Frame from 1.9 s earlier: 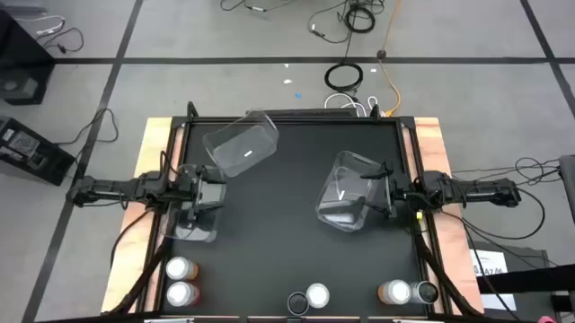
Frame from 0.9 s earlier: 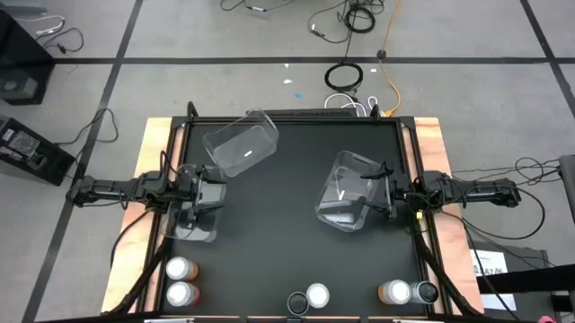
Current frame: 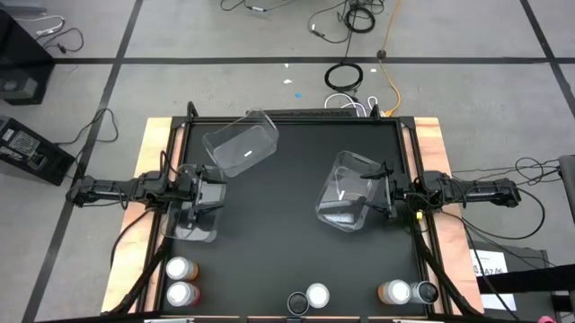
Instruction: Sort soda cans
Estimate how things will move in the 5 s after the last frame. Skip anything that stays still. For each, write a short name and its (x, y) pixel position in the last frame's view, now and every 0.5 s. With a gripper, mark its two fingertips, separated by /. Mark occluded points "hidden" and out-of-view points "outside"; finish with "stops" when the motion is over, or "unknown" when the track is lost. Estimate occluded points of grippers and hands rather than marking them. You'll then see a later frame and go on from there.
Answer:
robot's right gripper: (362, 201)/(360, 177) (362, 201)/(360, 177) (362, 191)/(364, 168) (352, 171)/(360, 151) (330, 167)/(345, 158) (323, 174)/(337, 173) (328, 175)/(341, 174) (358, 174)/(372, 175) (370, 188)/(386, 192) (367, 193)/(377, 195) (370, 198)/(370, 198)

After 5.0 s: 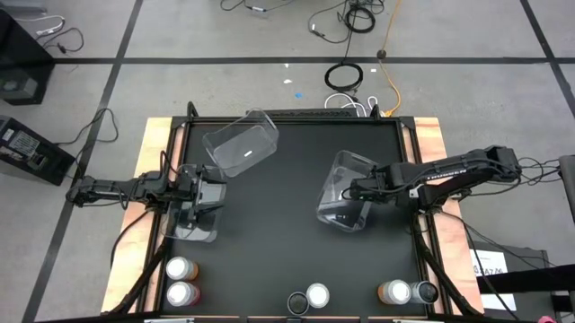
robot's left gripper: (226, 185)/(223, 207) (226, 185)/(223, 207) (226, 185)/(223, 207) (226, 185)/(223, 207) (226, 185)/(223, 207) (226, 185)/(223, 207) (226, 185)/(223, 207) (227, 187)/(222, 205) (227, 182)/(223, 194) (218, 162)/(217, 172) (223, 155)/(233, 169)
robot's right gripper: (370, 198)/(370, 198) (365, 195)/(365, 195) (365, 192)/(365, 192) (365, 192)/(367, 192) (365, 189)/(368, 188) (376, 181)/(379, 181) stops

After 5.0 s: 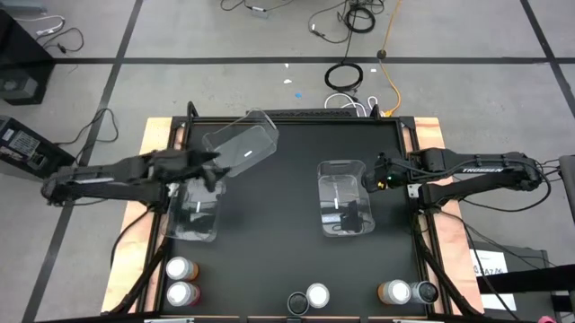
clear plastic container: (241, 143) (241, 143) (242, 143) (247, 142) (253, 142) (259, 142) (266, 156) (268, 170) (269, 189) (280, 206) (280, 201)
robot's left gripper: (223, 155)/(233, 169) (244, 147)/(253, 164) (247, 152)/(257, 167) (249, 156)/(253, 162) (257, 153)/(257, 153) (277, 148)/(277, 148) (286, 163)/(286, 164) (289, 180)/(289, 180) (293, 193)/(293, 193) (306, 207)/(306, 207) (305, 199)/(306, 199)

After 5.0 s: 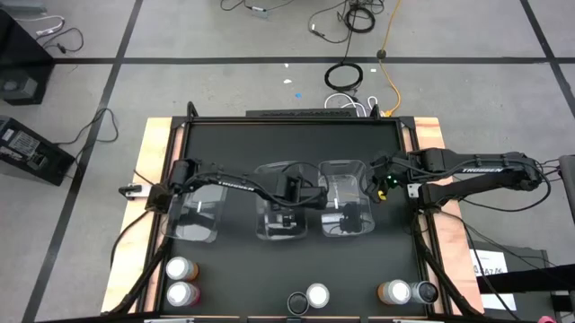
robot's left gripper: (305, 199)/(306, 199) (309, 195)/(310, 195) (308, 196)/(312, 196) (310, 193)/(316, 192) (280, 186)/(286, 188) (242, 183)/(248, 186) (220, 189)/(226, 191) (216, 198)/(222, 199) (219, 200)/(226, 202) (215, 199)/(228, 202) (218, 206)/(230, 208)

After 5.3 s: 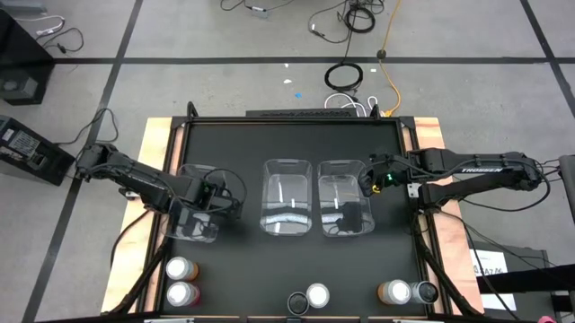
clear plastic container: (287, 197) (287, 197) (293, 198) (300, 199) (305, 199) stops
clear plastic container: (196, 203) (205, 204) (223, 200) (241, 197) (255, 195) (253, 198) stops
robot's left gripper: (219, 207)/(226, 209) (231, 205)/(231, 205) (250, 197)/(251, 197) (272, 192)/(272, 192) (277, 197)/(277, 197) (276, 200)/(276, 200) (276, 200)/(278, 200) (273, 203)/(278, 203) (273, 198)/(278, 198) (268, 188)/(273, 190) (265, 186)/(267, 191)

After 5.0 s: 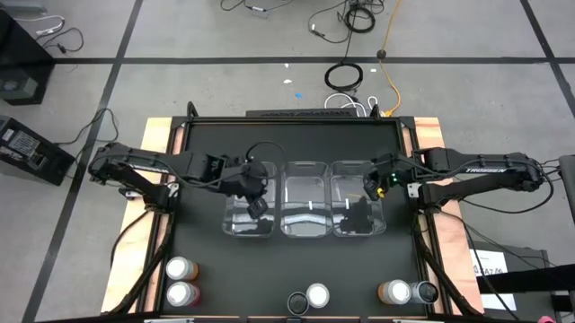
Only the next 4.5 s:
robot's left gripper: (265, 186)/(267, 191) (259, 192)/(259, 198) (274, 211)/(274, 217) (264, 218)/(263, 224) (242, 217)/(241, 223) (228, 211)/(227, 218) stops
robot's right gripper: (364, 178)/(367, 175) (361, 177)/(363, 175) (357, 178)/(358, 174) (363, 183)/(363, 183) (364, 212)/(364, 212) (390, 246)/(390, 246) (388, 258)/(392, 250) (400, 281)/(404, 259) (400, 291)/(404, 266) (394, 301)/(396, 274)

